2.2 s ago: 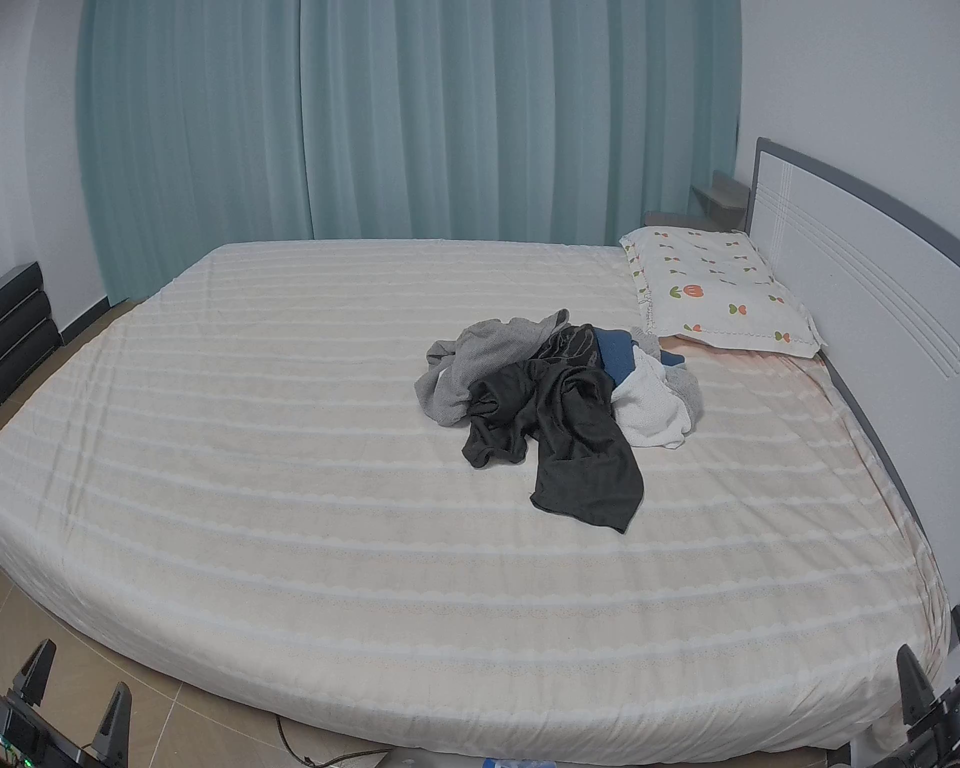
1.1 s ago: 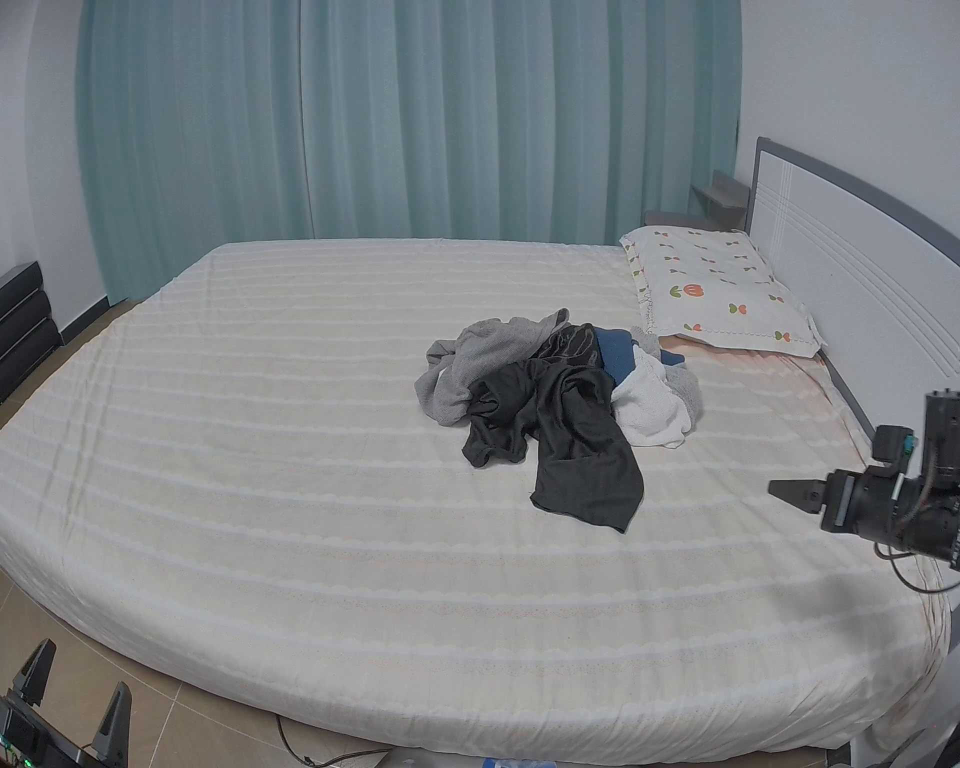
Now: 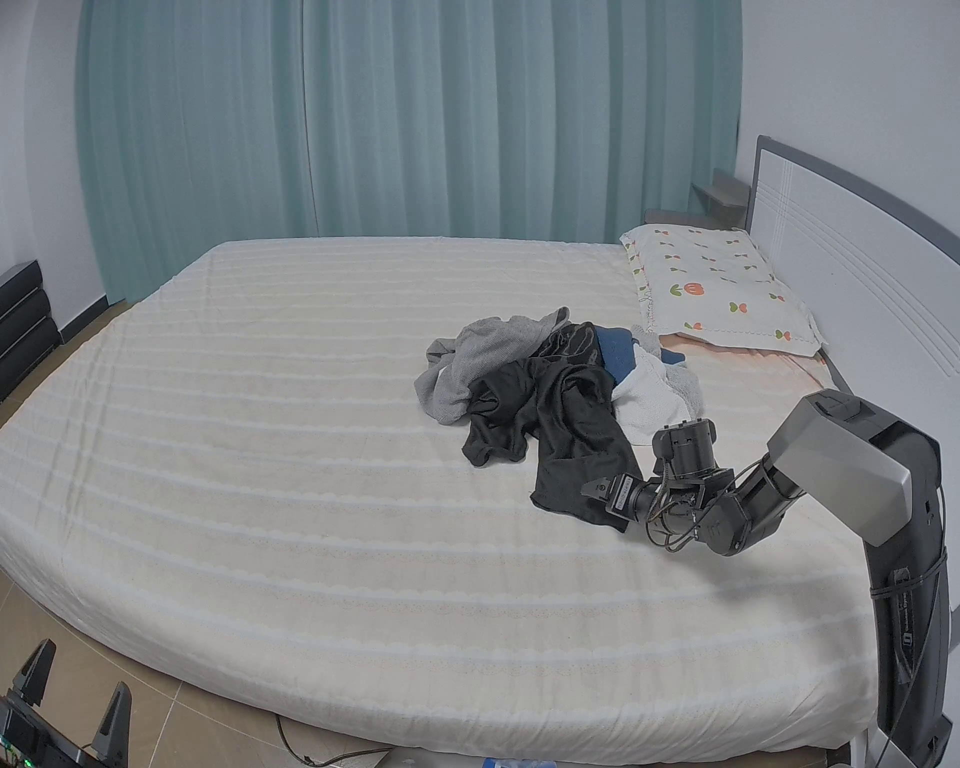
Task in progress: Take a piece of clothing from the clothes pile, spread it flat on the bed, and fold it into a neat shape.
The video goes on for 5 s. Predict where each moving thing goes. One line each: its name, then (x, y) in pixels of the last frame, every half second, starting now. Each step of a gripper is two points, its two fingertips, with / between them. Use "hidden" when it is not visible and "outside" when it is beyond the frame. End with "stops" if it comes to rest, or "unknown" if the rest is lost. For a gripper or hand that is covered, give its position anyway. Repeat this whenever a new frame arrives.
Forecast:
black T-shirt: (558, 430) (557, 430) (555, 425) (566, 419) (595, 431) (602, 445) (600, 450) (597, 453) (597, 440) (606, 430) (618, 427)
robot's left gripper: (54, 643)/(124, 685) (54, 643)/(124, 685) (54, 643)/(124, 685) (54, 643)/(124, 685) (54, 643)/(125, 685) (49, 641)/(118, 679) (9, 583)/(67, 621) (126, 566)/(198, 618) (293, 543)/(375, 576) (436, 513)/(515, 517) (452, 492)/(522, 489)
robot's right gripper: (588, 483)/(638, 506) (599, 491)/(610, 496) (613, 480)/(615, 482) (639, 425)/(641, 428) (680, 328)/(681, 331) (685, 319)/(685, 322) (683, 325)/(683, 329) (663, 333)/(664, 336) (661, 301)/(662, 304) (676, 258)/(677, 262) (695, 245)/(695, 249)

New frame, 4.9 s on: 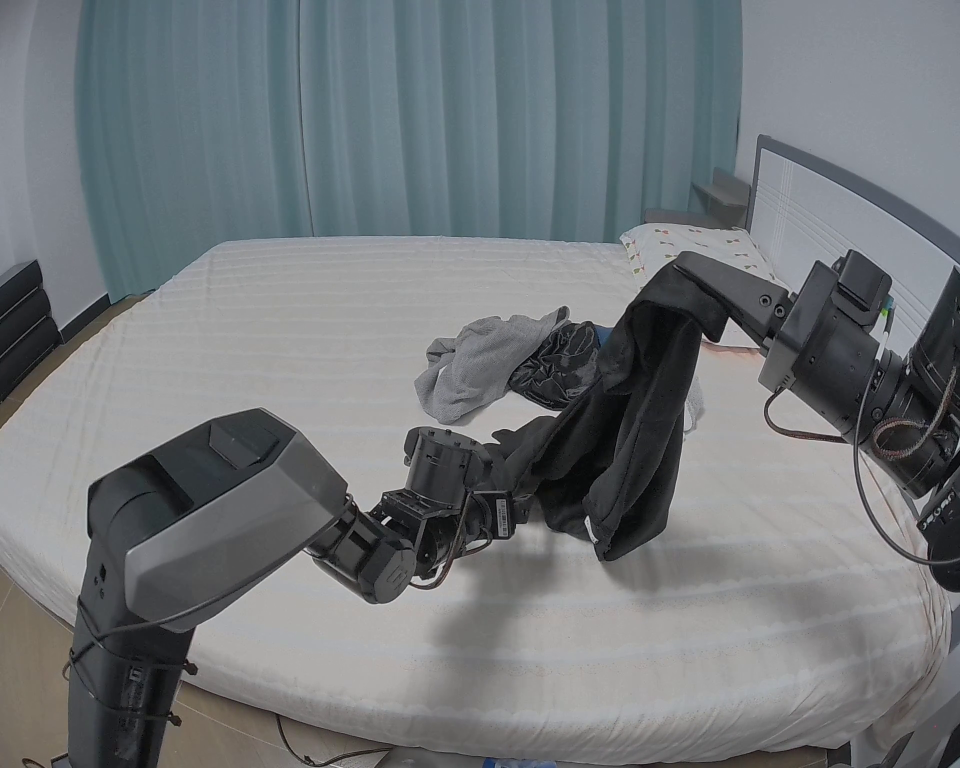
black T-shirt: (618, 424) (618, 435) (606, 449) (594, 464) (578, 485) (552, 506) (539, 495) (539, 492) (552, 493) (571, 495) (574, 497)
robot's left gripper: (453, 499)/(524, 498) (463, 488)/(469, 488) (432, 444)/(436, 443) (404, 366)/(409, 363) (404, 432)/(409, 430) (419, 512)/(422, 510) (406, 506)/(410, 503) (388, 484)/(392, 481) (373, 461)/(377, 458) (357, 439)/(360, 435) (354, 436)/(357, 432)
robot's right gripper: (691, 246)/(691, 250) (708, 262)/(709, 266) (706, 309)/(708, 312) (711, 249)/(713, 252) (689, 371)/(691, 374) (665, 435)/(668, 438) (655, 447)/(657, 449) (666, 432)/(669, 435) (679, 411)/(681, 414) (681, 400)/(684, 402) (691, 377)/(693, 380)

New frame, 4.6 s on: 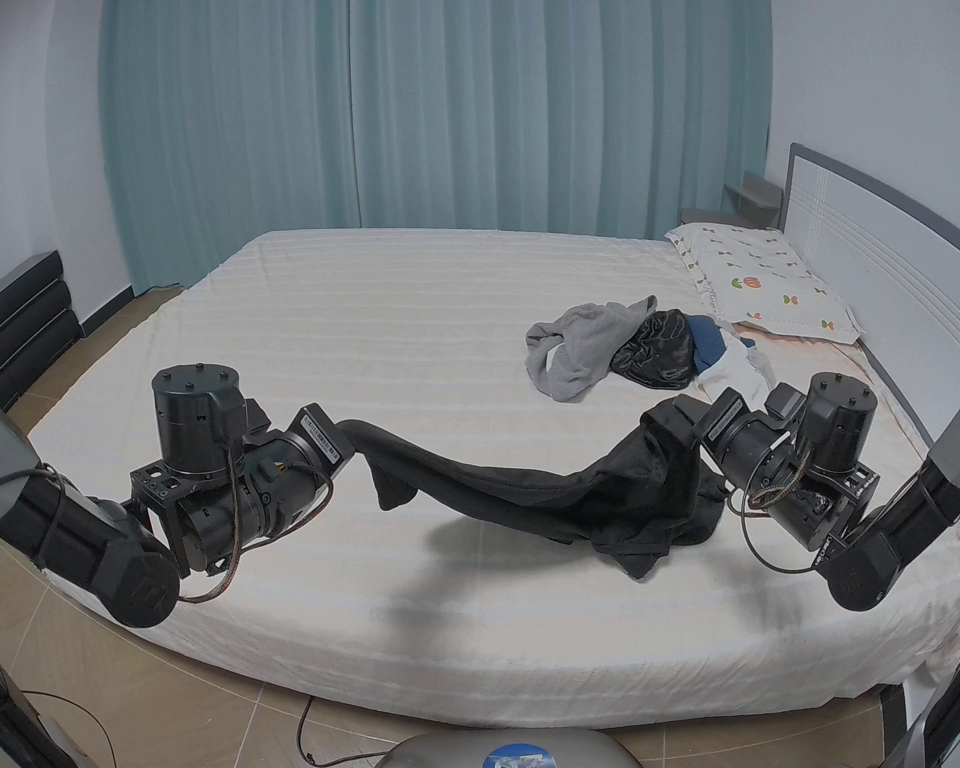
black T-shirt: (574, 495) (574, 497) (573, 500) (571, 505) (568, 501) (564, 495) (555, 471) (537, 418) (537, 455) (533, 496) (528, 538)
robot's left gripper: (355, 437)/(359, 434) (354, 436)/(357, 432) (353, 435)/(356, 431) (347, 436)/(350, 433) (347, 471)/(350, 468) (329, 486)/(332, 482) (275, 388)/(278, 383) (295, 293)/(299, 288) (339, 300)/(342, 296) (372, 359)/(375, 355) (381, 422)/(399, 403)
robot's right gripper: (683, 393)/(685, 396) (691, 376)/(693, 379) (690, 377)/(692, 380) (685, 385)/(687, 388) (707, 396)/(709, 399) (758, 398)/(760, 401) (867, 251)/(868, 255) (831, 201)/(833, 206) (760, 222)/(762, 225) (715, 290)/(717, 293) (686, 359)/(695, 368)

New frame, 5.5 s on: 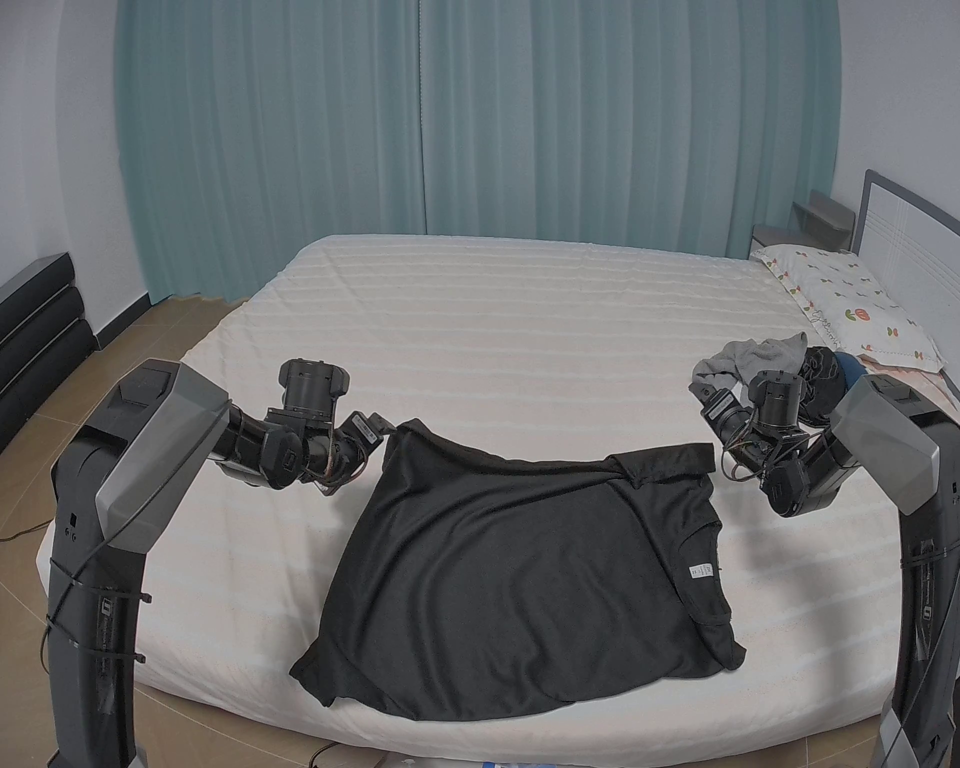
robot's left gripper: (350, 477)/(392, 433) (323, 460)/(355, 409) (361, 455)/(399, 408) (394, 449)/(422, 421) (374, 417)/(376, 415) (369, 418)/(372, 416) (373, 424)/(375, 421) (373, 426)/(376, 423) (374, 425)/(377, 422) (378, 415)/(380, 413) (357, 447)/(396, 405)
robot's right gripper: (696, 382)/(726, 425) (721, 384)/(740, 434) (720, 415)/(732, 468) (720, 424)/(731, 476) (697, 424)/(718, 472) (670, 426)/(702, 464) (657, 413)/(692, 451) (643, 439)/(677, 480) (659, 444)/(661, 446) (680, 375)/(682, 378) (670, 387)/(700, 429)

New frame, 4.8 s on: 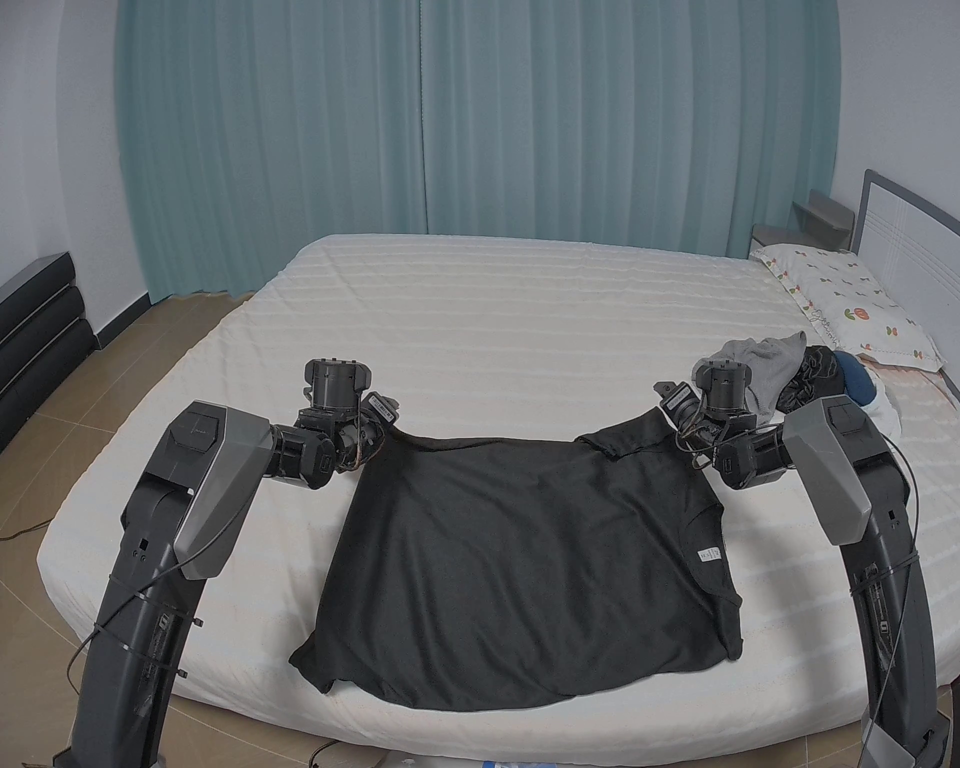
black T-shirt: (523, 562) (523, 562) (522, 554) (521, 545) (519, 524) (514, 521) (508, 523) (503, 523) (502, 523) (505, 513) (508, 498)
robot's left gripper: (366, 439)/(395, 407) (338, 458)/(378, 415) (310, 519)/(352, 466) (309, 587)/(352, 531) (316, 613)/(356, 556) (306, 634)/(350, 581) (314, 631)/(357, 579) (314, 614)/(317, 611) (306, 611)/(310, 609) (304, 598)/(307, 595) (308, 572)/(311, 569)
robot's right gripper: (664, 381)/(690, 418) (684, 416)/(715, 459) (710, 467)/(742, 514) (721, 507)/(750, 558) (719, 526)/(748, 577) (718, 532)/(748, 582) (713, 536)/(744, 586) (706, 543)/(738, 592) (677, 549)/(713, 581) (699, 501)/(701, 504) (690, 446)/(692, 449)

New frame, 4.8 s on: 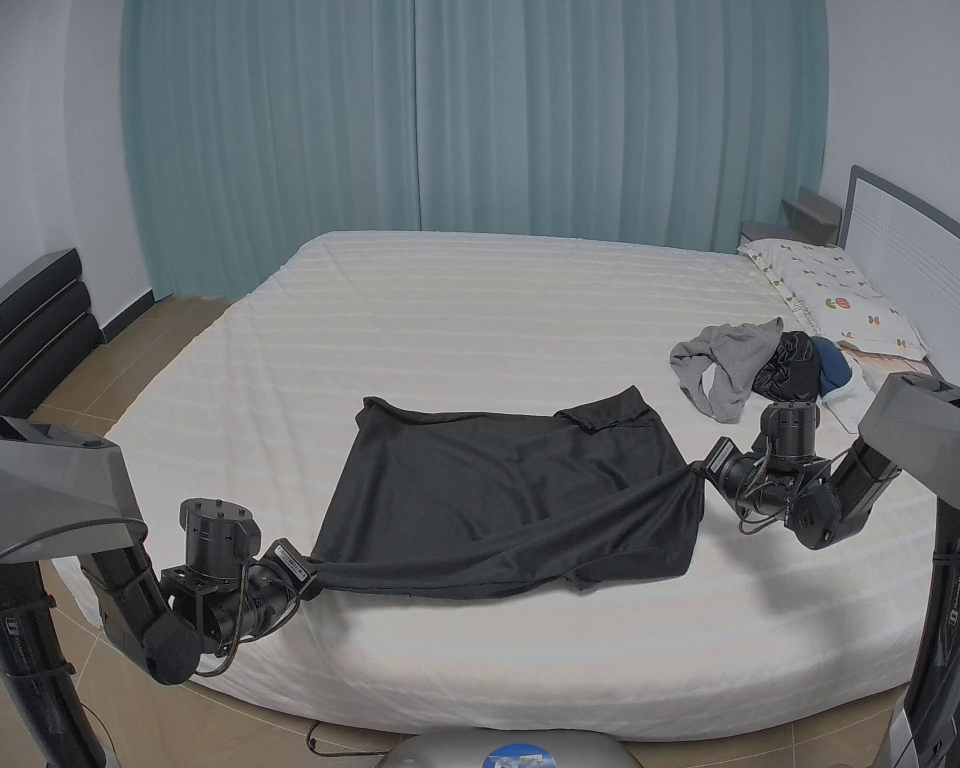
black T-shirt: (510, 500) (505, 495) (502, 492) (502, 492) (504, 493) (509, 500) (519, 517) (530, 536) (532, 552) (532, 564) (534, 571)
robot's left gripper: (307, 571)/(309, 568) (311, 576)/(313, 573) (312, 580)/(315, 576) (312, 581)/(315, 578) (312, 580)/(314, 577) (305, 575)/(307, 572) (296, 585)/(299, 582) (289, 601)/(293, 599) (283, 621)/(287, 619) (276, 647)/(308, 637) (268, 637)/(333, 612)
robot's right gripper: (699, 460)/(701, 463) (677, 434)/(683, 442) (676, 445)/(709, 484) (653, 510)/(695, 533) (624, 517)/(664, 533) (688, 552)/(690, 553) (743, 582)/(745, 584) (762, 609)/(764, 610) (774, 638)/(776, 639) (766, 653)/(772, 655) (741, 638)/(785, 650)

